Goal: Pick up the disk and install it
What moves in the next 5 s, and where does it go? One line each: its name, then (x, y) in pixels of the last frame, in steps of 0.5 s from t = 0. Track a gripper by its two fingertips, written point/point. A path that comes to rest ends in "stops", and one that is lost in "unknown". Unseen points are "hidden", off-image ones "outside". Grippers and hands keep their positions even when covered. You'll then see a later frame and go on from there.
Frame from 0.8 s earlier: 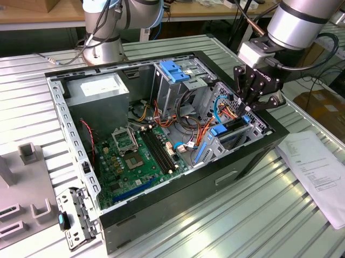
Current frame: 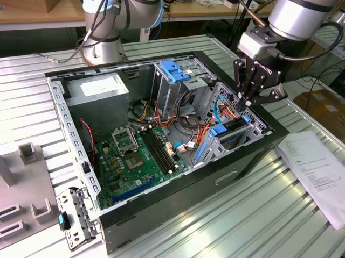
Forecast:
gripper: (242, 108)/(242, 108) (242, 102)/(242, 102) (236, 92)/(236, 92) (232, 91)/(232, 91) (226, 89)/(236, 96) (222, 89)/(234, 97) (221, 91)/(228, 96) (224, 94)/(224, 94) (223, 95)/(225, 96) stops

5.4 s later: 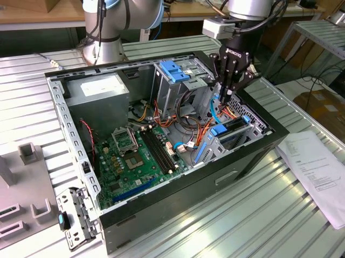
blue SATA cable: (215, 107) (216, 109) (218, 112) stops
gripper: (225, 99)/(226, 100) (227, 104)/(229, 105) (231, 113)/(233, 115) (233, 117)/(235, 119) (232, 117)/(234, 119) (233, 117)/(235, 118) (233, 116)/(235, 118) (233, 117)/(235, 119) (232, 119)/(234, 121) (231, 120)/(233, 122) (234, 113)/(238, 117)

